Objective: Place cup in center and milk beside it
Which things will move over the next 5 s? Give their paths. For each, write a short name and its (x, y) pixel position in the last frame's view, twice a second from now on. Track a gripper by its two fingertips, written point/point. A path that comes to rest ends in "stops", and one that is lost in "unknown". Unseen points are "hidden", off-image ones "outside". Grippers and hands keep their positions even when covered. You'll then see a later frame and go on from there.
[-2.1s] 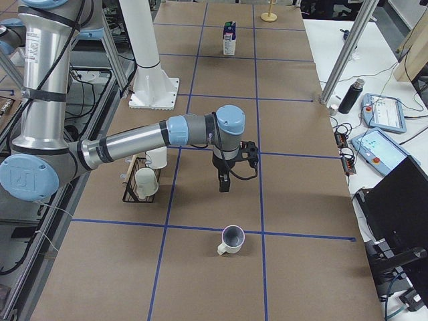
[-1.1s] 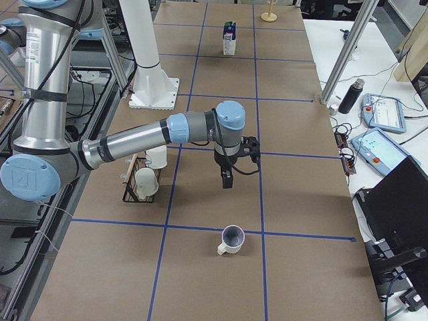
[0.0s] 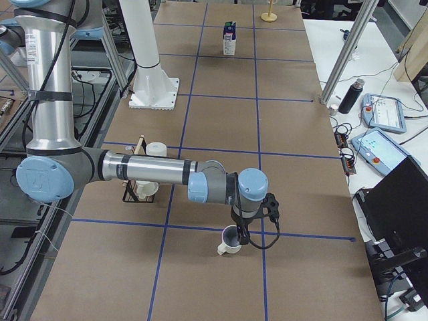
white mug with dark interior: (231, 240) (231, 240) (231, 240) (232, 238) (233, 233) (236, 223) (255, 161) (255, 131) (255, 100) (256, 90) (257, 89)
left gripper: (243, 244)/(243, 239) (241, 260)/(241, 255) (239, 273)/(239, 268) (238, 272)/(238, 267) (239, 261)/(239, 256) (243, 244)/(243, 240) (263, 169)/(263, 166) (260, 137)/(260, 134) (258, 104)/(258, 101) (258, 94)/(258, 91) (258, 95)/(258, 92)

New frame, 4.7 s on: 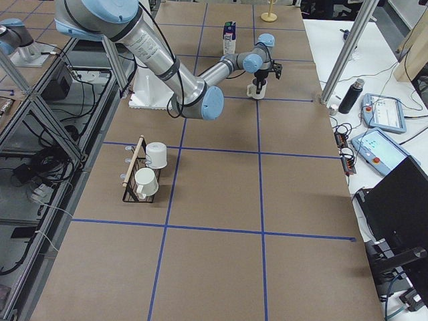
blue and white milk carton: (229, 39) (229, 39) (229, 39) (229, 39) (229, 39) (229, 39) (229, 39) (229, 39) (229, 39) (237, 55) (245, 71)
left gripper: (259, 94)/(259, 91) (257, 96)/(257, 93) (255, 98)/(256, 95) (251, 104)/(252, 101) (241, 117)/(241, 114) (234, 127)/(234, 124) (228, 137)/(227, 133) (222, 145)/(221, 142) stops
right gripper: outside outside (228, 15)/(228, 12) (229, 22)/(229, 19) (228, 23)/(228, 20) (228, 26)/(228, 23) (229, 29)/(229, 26) (229, 31)/(229, 28) (229, 31)/(229, 27) (239, 45)/(239, 42) (248, 60)/(248, 57)

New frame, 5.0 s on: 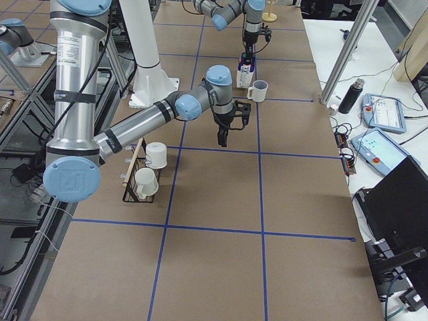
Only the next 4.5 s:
left gripper: (223, 147)/(221, 144) (224, 149)/(222, 146) (224, 151)/(222, 148) (224, 154)/(222, 151) (226, 160)/(225, 157) (228, 166)/(227, 163) (229, 170)/(229, 167) stops
right gripper: (248, 60)/(248, 57) (247, 52)/(247, 49) (246, 44)/(246, 41) (245, 36)/(245, 33) (243, 26)/(243, 23) (241, 15)/(241, 13) (240, 8)/(240, 6) (242, 8)/(242, 6) (243, 8)/(243, 6) (240, 9)/(240, 7)

